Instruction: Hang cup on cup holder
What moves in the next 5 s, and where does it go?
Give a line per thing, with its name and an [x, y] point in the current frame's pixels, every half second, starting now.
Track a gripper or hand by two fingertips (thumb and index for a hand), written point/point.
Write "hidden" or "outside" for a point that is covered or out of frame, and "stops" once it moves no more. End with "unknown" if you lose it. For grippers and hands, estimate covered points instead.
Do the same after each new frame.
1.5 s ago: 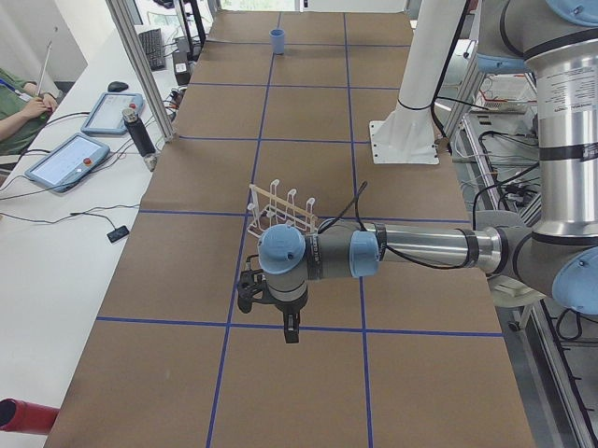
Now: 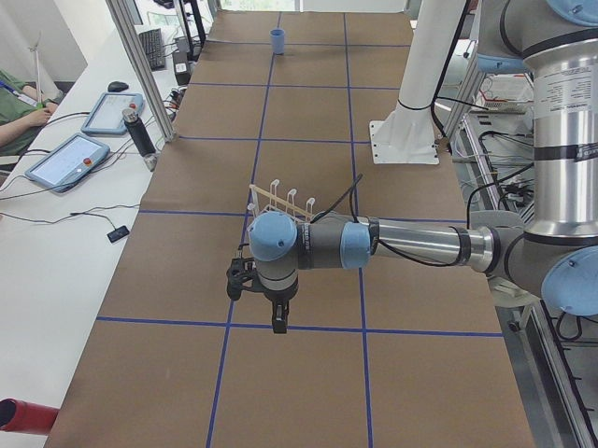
light blue cup: [278, 41] [278, 41] [278, 41] [278, 41] [278, 41] [278, 41] [278, 41] [278, 40] [278, 40] [276, 34] [272, 25]
robot's left gripper: [282, 327]/[285, 292] [273, 314]/[279, 281] [272, 313]/[279, 279] [272, 312]/[279, 279] [272, 312]/[278, 279] [272, 312]/[278, 279] [272, 312]/[278, 279] [272, 312]/[279, 279] [273, 313]/[279, 279] [267, 308]/[275, 275] [255, 294]/[266, 263]
robot's right gripper: [293, 2]/outside [284, 9]/[280, 0] [281, 19]/[277, 13] [278, 27]/[275, 22] [279, 32]/[276, 26] [280, 33]/[278, 27] [281, 35]/[279, 29] [282, 37]/[281, 31] [281, 37]/[280, 35] [275, 30]/[275, 30] [269, 19]/[269, 20]

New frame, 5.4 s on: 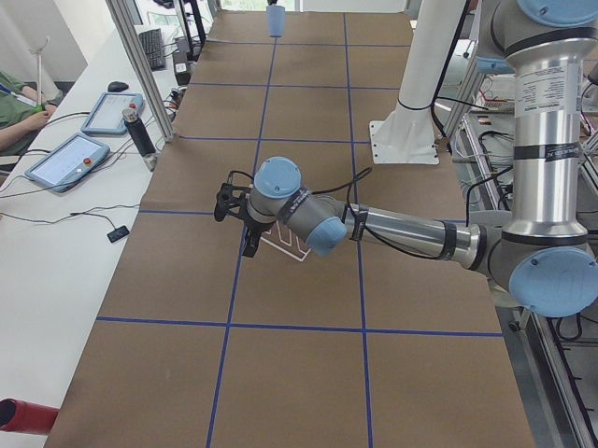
light blue cup: [276, 21] [282, 17] [283, 22] [284, 28] [283, 33] [281, 36] [279, 40] [287, 33] hidden hidden hidden
robot's left gripper: [247, 251]/[254, 221] [251, 204]/[253, 175] [250, 190]/[253, 161] [251, 187]/[255, 159] [251, 187]/[255, 159] [250, 184]/[254, 156] [252, 152]/[255, 124] [267, 110]/[268, 83] [284, 77]/[284, 50] [294, 53]/[289, 26] [296, 45]/[288, 20]
robot's right gripper: [274, 17]/[274, 17] [280, 13]/[280, 13] [290, 21]/[289, 21] [283, 26]/[283, 27] [271, 30]/[270, 30] [264, 28]/[264, 28] [278, 38]/[278, 39] [290, 34]/[290, 35] [300, 29]/[300, 30] [306, 28]/[306, 29] [311, 27]/[311, 28]

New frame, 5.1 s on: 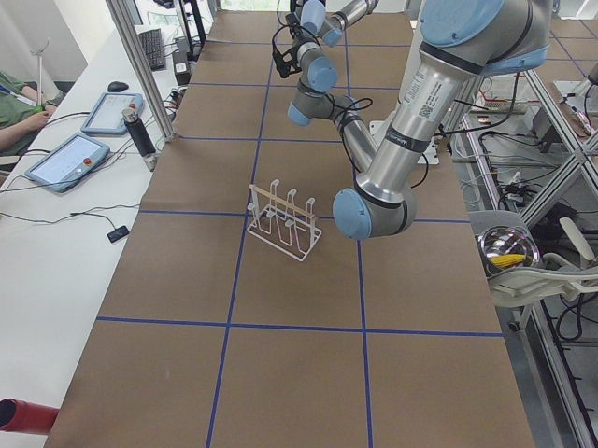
robot's left gripper: [297, 45]/[289, 20] [308, 42]/[300, 17] [313, 38]/[305, 12] [313, 39]/[305, 13] [313, 36]/[306, 15] [314, 36]/[307, 16] [314, 37]/[307, 16] [314, 36]/[308, 15] [314, 33]/[308, 16] [313, 35]/[307, 18] [296, 50]/[291, 32]
robot's right gripper: [312, 26]/[312, 27] [312, 26]/[312, 27] [312, 27]/[312, 28] [315, 26]/[315, 27] [316, 27]/[316, 28] [316, 27]/[315, 28] [315, 26]/[314, 27] [314, 27]/[314, 28] [314, 24]/[313, 32] [313, 14]/[311, 37] [284, 11]/[281, 29]

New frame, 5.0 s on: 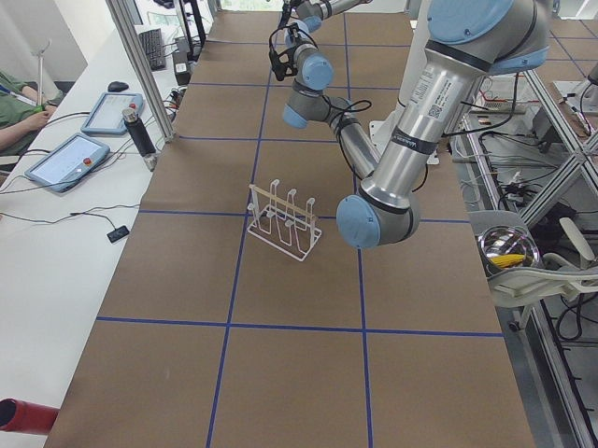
light blue cup: [295, 37] [283, 64] [270, 90] [265, 117] [267, 145] [269, 155] [270, 162] [271, 170] [270, 178] [275, 190] [277, 192]
robot's left gripper: [297, 50]/[292, 31] [271, 71]/[268, 51] [260, 94]/[260, 74] [262, 120]/[265, 104] [264, 139]/[267, 126] [262, 151]/[265, 139] [266, 158]/[269, 145] [264, 165]/[267, 153] [263, 176]/[266, 163] [266, 184]/[270, 166] [255, 193]/[262, 174]
robot's right gripper: [285, 11]/[282, 30] [260, 3]/[258, 10] outside outside outside outside stops

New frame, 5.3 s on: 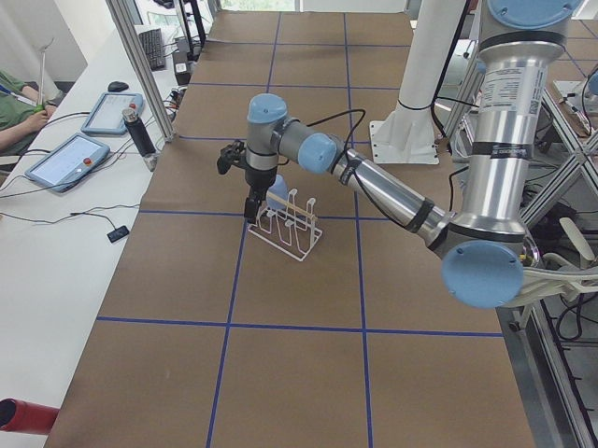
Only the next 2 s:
hand on the left: [42, 111]/[48, 115] [35, 110]/[44, 114] [28, 108]/[38, 112] [19, 105]/[29, 108] [13, 103]/[23, 105]
robot's left gripper: [252, 223]/[261, 201] [262, 287]/[268, 259] [274, 322]/[276, 291] stops

